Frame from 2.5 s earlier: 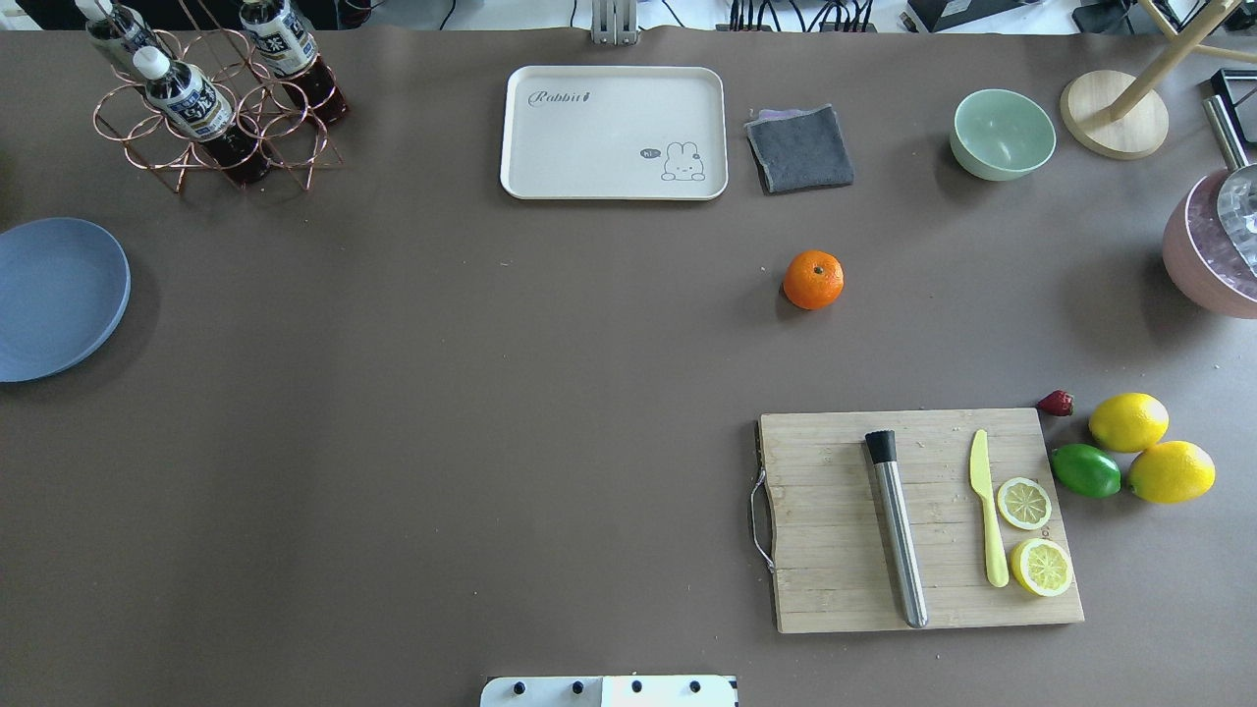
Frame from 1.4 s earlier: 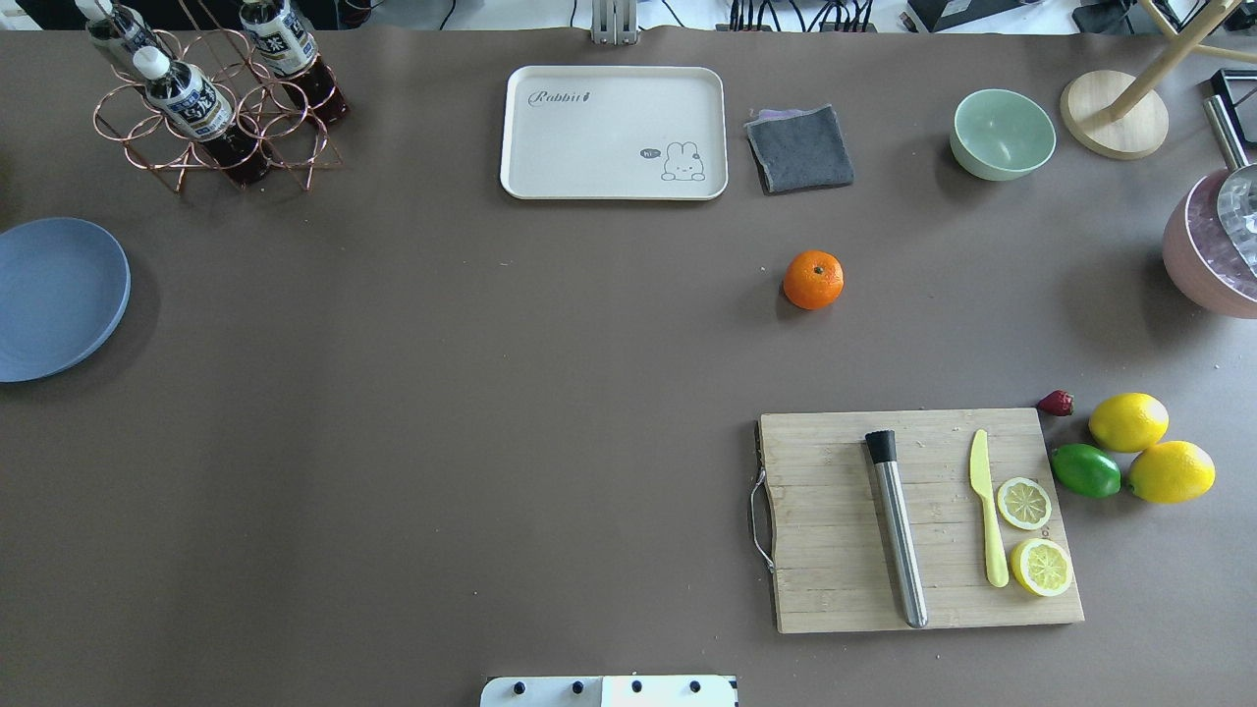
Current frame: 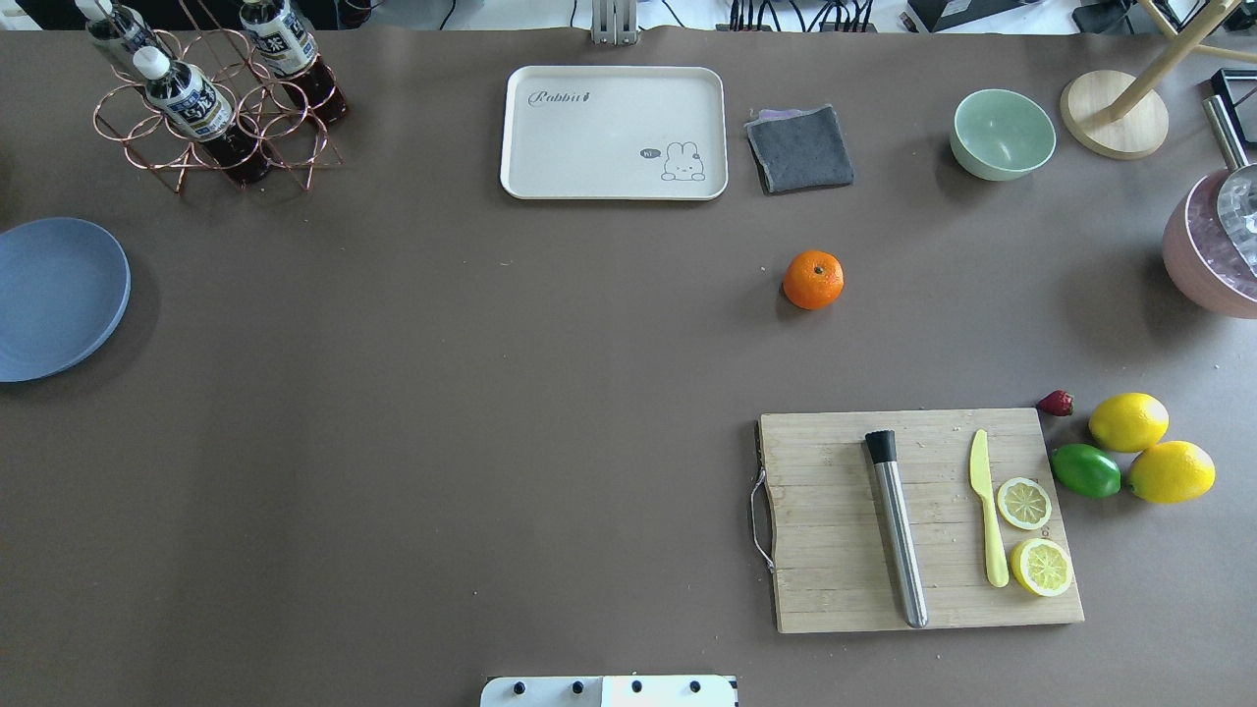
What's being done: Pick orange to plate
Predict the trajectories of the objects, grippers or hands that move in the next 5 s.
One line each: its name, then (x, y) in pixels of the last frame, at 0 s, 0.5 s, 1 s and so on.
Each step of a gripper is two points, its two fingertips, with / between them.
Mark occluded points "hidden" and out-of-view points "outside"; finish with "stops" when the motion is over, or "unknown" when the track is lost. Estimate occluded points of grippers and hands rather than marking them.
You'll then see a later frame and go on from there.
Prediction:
blue plate: (31, 298) (31, 298) (31, 298) (31, 298) (31, 298) (31, 298) (57, 291) (115, 273) (174, 255) (270, 269) (431, 339)
robot's left gripper: outside outside outside outside outside outside outside outside (30, 284)/(33, 283) (189, 285)/(191, 283) (384, 334)/(386, 333)
robot's right gripper: outside outside outside outside outside outside outside outside outside (1068, 292)/(1138, 287) (887, 318)/(958, 316)

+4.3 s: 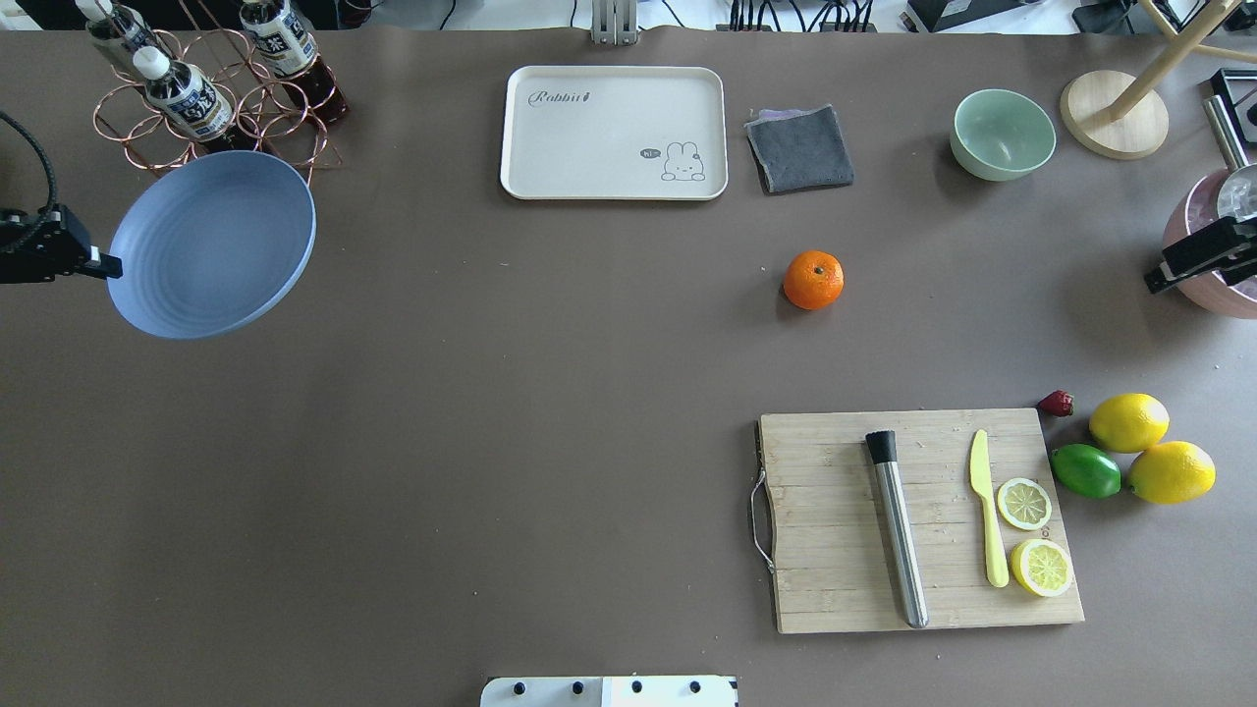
blue plate: (212, 243) (373, 314) (534, 384) (593, 433) (603, 449) stops
orange: (813, 281) (813, 281) (813, 281) (813, 281) (813, 281) (813, 281) (810, 278) (781, 271) (713, 325) (619, 447) (602, 470)
robot's left gripper: (125, 274)/(127, 273) (324, 309)/(326, 307) (460, 405)/(463, 404) (503, 458)/(506, 457) (514, 473)/(517, 472) (505, 477)/(529, 469) (492, 481)/(545, 463) (487, 465)/(541, 447) (386, 373)/(440, 360) (302, 331)/(357, 323) (301, 329)/(356, 321)
robot's right gripper: (1153, 286)/(1223, 279) (930, 308)/(1000, 307) (852, 321)/(922, 317) (810, 307)/(878, 301) (791, 290)/(857, 284) (778, 278)/(842, 272) (779, 269)/(838, 264) (759, 252)/(808, 251) (637, 345)/(693, 350) (579, 450)/(635, 452) (573, 451)/(631, 453)

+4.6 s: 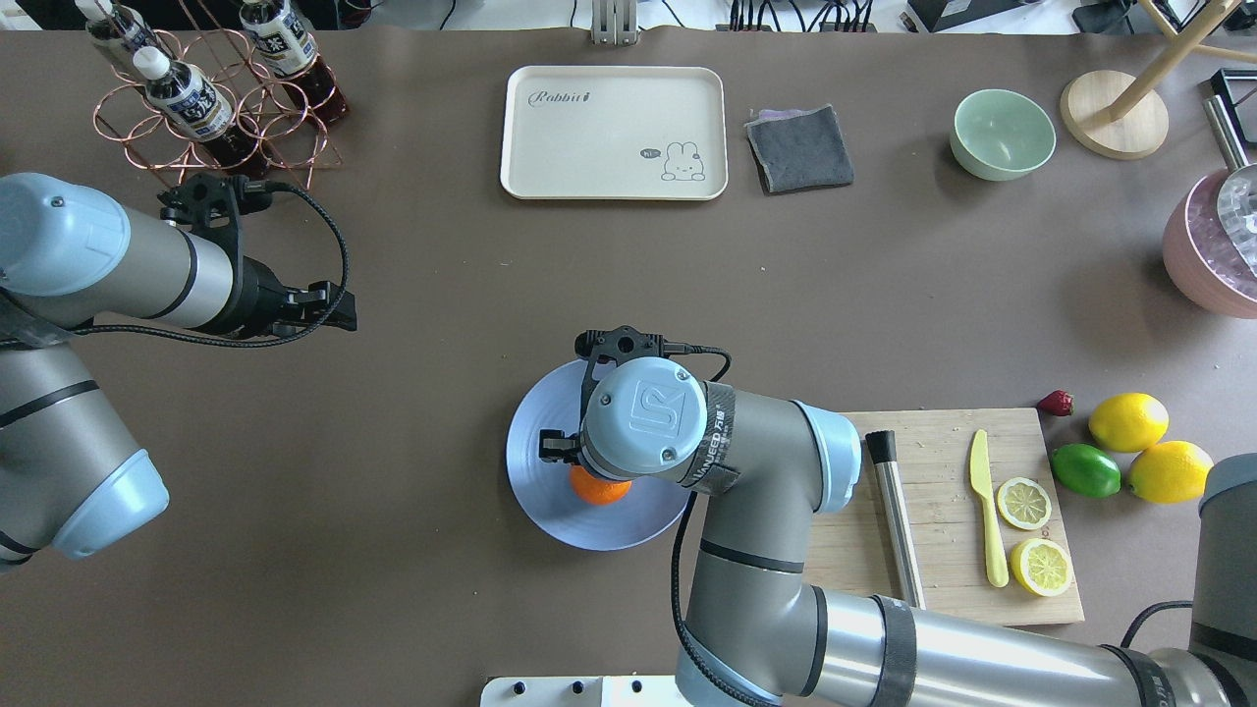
robot's left gripper: (300, 330)/(356, 322) (301, 329)/(356, 321) (280, 319)/(335, 310) (113, 260)/(175, 260) outside outside outside outside outside stops
robot's right gripper: (575, 453)/(631, 455) (571, 450)/(636, 452) (615, 398)/(695, 401) (884, 283)/(963, 276) (1229, 277)/outside outside outside stops

